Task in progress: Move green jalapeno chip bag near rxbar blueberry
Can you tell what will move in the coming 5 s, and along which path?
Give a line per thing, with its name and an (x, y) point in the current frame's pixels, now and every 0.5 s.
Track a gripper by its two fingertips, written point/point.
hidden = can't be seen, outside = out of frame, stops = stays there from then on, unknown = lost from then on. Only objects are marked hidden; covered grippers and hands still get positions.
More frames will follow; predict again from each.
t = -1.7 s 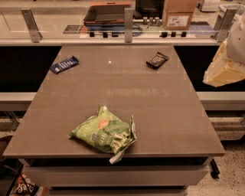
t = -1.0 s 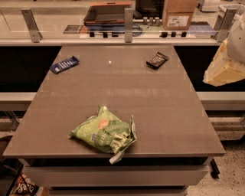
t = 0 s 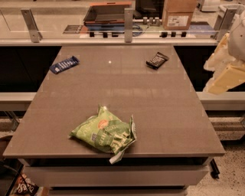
green jalapeno chip bag: (106, 133) (106, 133) (106, 133) (106, 133) (106, 133) (106, 133) (106, 133) (106, 133) (106, 133) (106, 130) (105, 128)
robot gripper with yellow fingers: (208, 91)/(205, 67) (208, 100)/(204, 54) (207, 109)/(204, 40) (182, 110)/(180, 47) (152, 119)/(151, 62) (137, 134)/(138, 81) (121, 149)/(125, 100) (111, 159)/(116, 109) (103, 162)/(111, 115) (106, 155)/(112, 117) (109, 149)/(114, 119)

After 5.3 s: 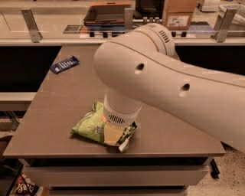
green jalapeno chip bag: (105, 126) (106, 124) (106, 122) (106, 114) (107, 94) (107, 76) (104, 59) (100, 55) (99, 57) (93, 60) (88, 63)
robot gripper with yellow fingers: (110, 145)/(114, 121) (111, 140)/(115, 122) (112, 136)/(115, 123) (112, 126)/(115, 116) (112, 104)/(114, 95) (110, 84)/(113, 76) (107, 66)/(109, 58) (104, 63)/(106, 56) (102, 65)/(104, 58) (97, 68)/(99, 61) (92, 71)/(95, 64)

